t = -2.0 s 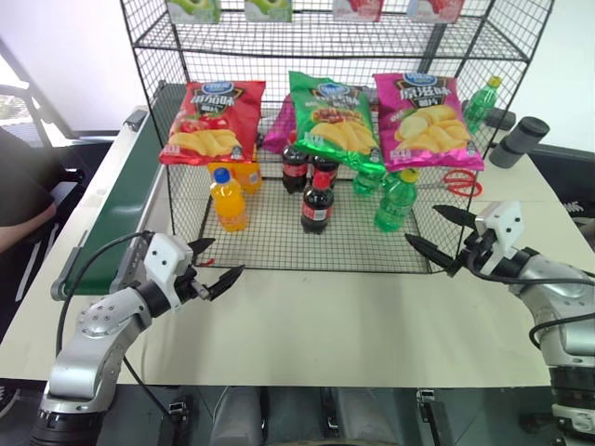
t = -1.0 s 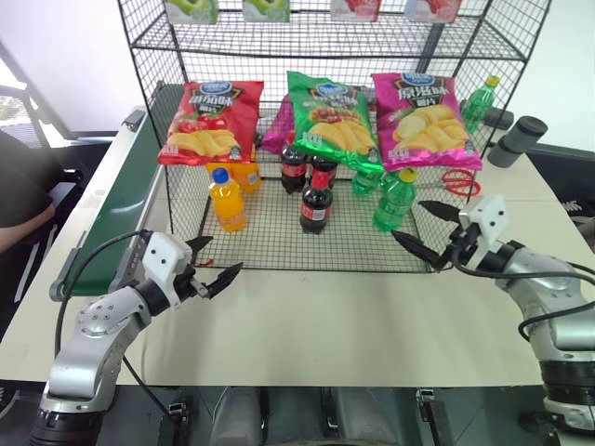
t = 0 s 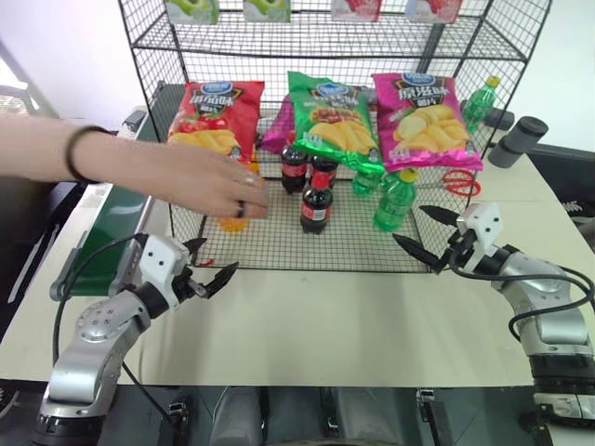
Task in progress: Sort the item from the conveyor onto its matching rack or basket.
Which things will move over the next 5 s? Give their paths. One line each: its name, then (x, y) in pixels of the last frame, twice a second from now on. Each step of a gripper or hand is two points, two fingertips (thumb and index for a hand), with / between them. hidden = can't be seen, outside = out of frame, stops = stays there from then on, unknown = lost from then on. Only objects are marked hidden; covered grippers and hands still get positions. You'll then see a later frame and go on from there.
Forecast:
cola bottle with red cap: (316, 203) (313, 205) (258, 181) (46, 30) (139, 61) (153, 89) (146, 100) (140, 110) (131, 122) (122, 140) (113, 156)
left gripper: (207, 239)/(239, 262) (208, 237)/(240, 260) (208, 239)/(240, 262) (209, 240)/(241, 263) (192, 240)/(226, 257) (85, 228)/(135, 230) (67, 232)/(120, 225) (72, 233)/(123, 227) (76, 233)/(126, 228) stops
right gripper: (392, 233)/(418, 206) (390, 235)/(417, 208) (389, 236)/(416, 209) (383, 235)/(409, 206) (326, 244)/(348, 211) (310, 242)/(330, 206) (299, 246)/(319, 210) (289, 249)/(309, 212) (281, 251)/(301, 215) stops
human hand: (253, 177)/(268, 188) (315, 174)/(339, 185) (294, 177)/(316, 188) outside (119, 40)/(134, 26) (98, 55)/(131, 20) outside outside outside outside outside

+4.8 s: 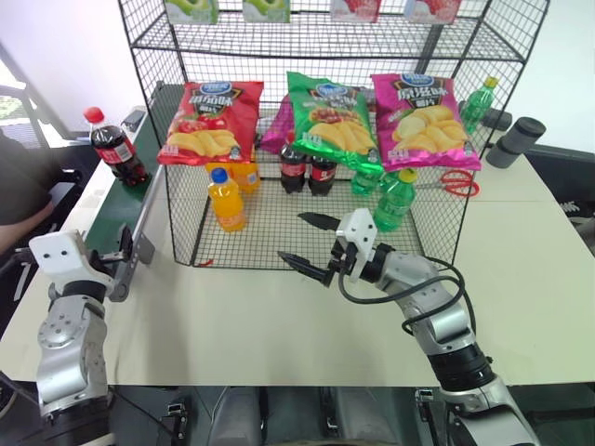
cola bottle with red cap: (117, 150) (106, 165) (95, 187) (85, 209) (75, 229) (62, 198) (161, 208) (251, 235) (269, 241) (283, 240) (296, 230)
left gripper: (76, 230)/(125, 223) (77, 232)/(126, 227) (75, 236)/(122, 231) (72, 239)/(118, 235) (71, 242)/(113, 238) (70, 213)/(108, 208) (163, 220)/(197, 231) (245, 240)/(271, 265) (263, 246)/(287, 273) (258, 247)/(282, 276) (241, 245)/(266, 275)
right gripper: (277, 252)/(297, 215) (277, 251)/(297, 215) (276, 251)/(297, 214) (275, 251)/(296, 214) (274, 251)/(295, 213) (273, 253)/(293, 214) (272, 255)/(288, 215) (267, 257)/(283, 216) (264, 259)/(278, 219) (270, 254)/(283, 219) (284, 240)/(298, 213)

